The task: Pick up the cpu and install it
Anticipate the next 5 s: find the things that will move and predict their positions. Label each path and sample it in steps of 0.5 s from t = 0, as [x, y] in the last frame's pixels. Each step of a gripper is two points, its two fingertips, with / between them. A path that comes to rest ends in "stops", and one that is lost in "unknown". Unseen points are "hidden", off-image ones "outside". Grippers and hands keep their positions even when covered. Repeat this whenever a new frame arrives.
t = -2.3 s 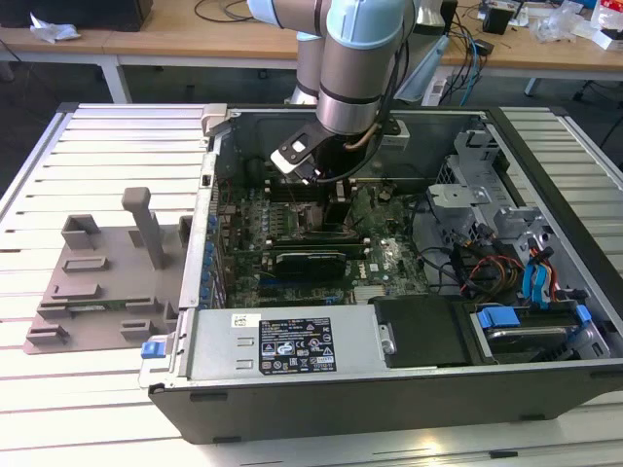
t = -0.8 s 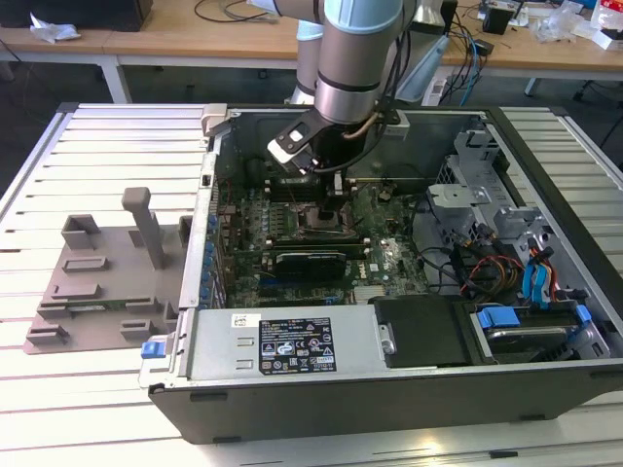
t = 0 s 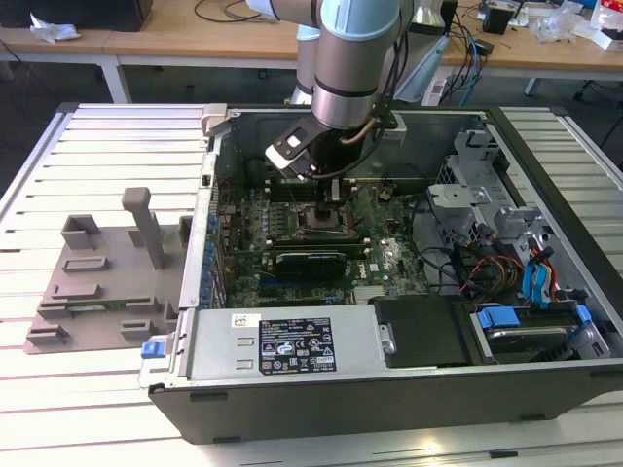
gripper: [321, 216]/[321, 216] [324, 218]/[324, 218] [328, 220]/[328, 219] [332, 214]/[332, 214] [333, 207]/[333, 206] [331, 205]/[331, 204] [333, 190]/[333, 189] [334, 182]/[334, 182] [334, 182]/[334, 182] [337, 182]/[337, 182] [341, 182]/[341, 182]

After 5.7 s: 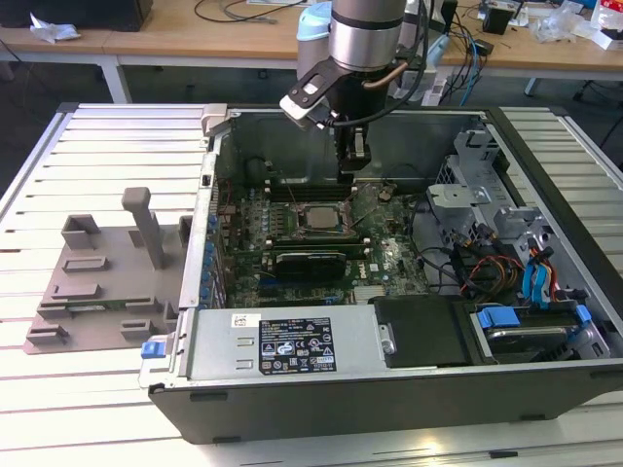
gripper: [342, 182]/[342, 182] [354, 182]/[354, 182] [365, 182]/[365, 182] [379, 182]/[379, 182] [386, 183]/[386, 183] [385, 191]/[385, 190] [383, 195]/[383, 195] [382, 197]/[382, 197] [381, 197]/[381, 197] [378, 197]/[378, 197] [374, 197]/[374, 197]

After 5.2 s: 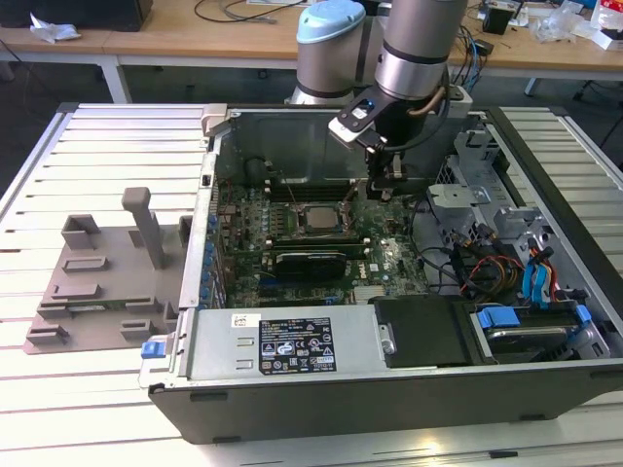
metal CPU socket retention plate: [351, 203] [350, 203] [348, 202] [346, 202] [344, 202] [343, 201] [329, 211] [323, 215] stops
gripper: [372, 198]/[372, 197] [370, 198]/[370, 197] [367, 198]/[366, 197] [363, 198]/[363, 197] [360, 198]/[360, 198] [357, 198]/[357, 198] [354, 198]/[354, 198] [351, 198]/[351, 198] [346, 202]/[346, 202] stops

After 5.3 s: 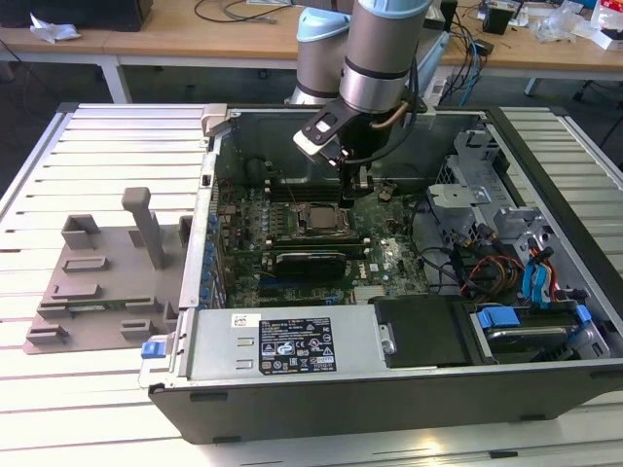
gripper: [344, 206]/[344, 206] [344, 207]/[344, 207] [343, 208]/[343, 208] [340, 209]/[340, 209] [335, 210]/[335, 210] [333, 211]/[333, 210] [330, 212]/[330, 212] [317, 215]/[317, 214] [311, 217]/[311, 217] [310, 219]/[310, 219] [315, 219]/[315, 219]

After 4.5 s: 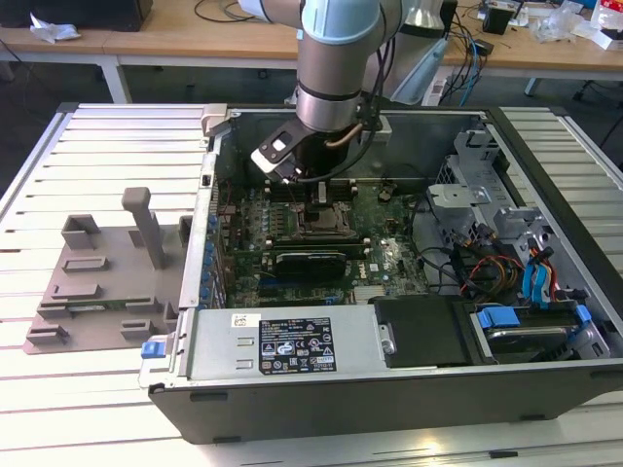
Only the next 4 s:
gripper: [310, 219]/[310, 219] [315, 219]/[315, 219] [319, 218]/[319, 217] [321, 215]/[321, 215] [321, 213]/[321, 212] [321, 210]/[321, 209] [322, 207]/[322, 207] [322, 204]/[322, 204] [323, 198]/[323, 198]

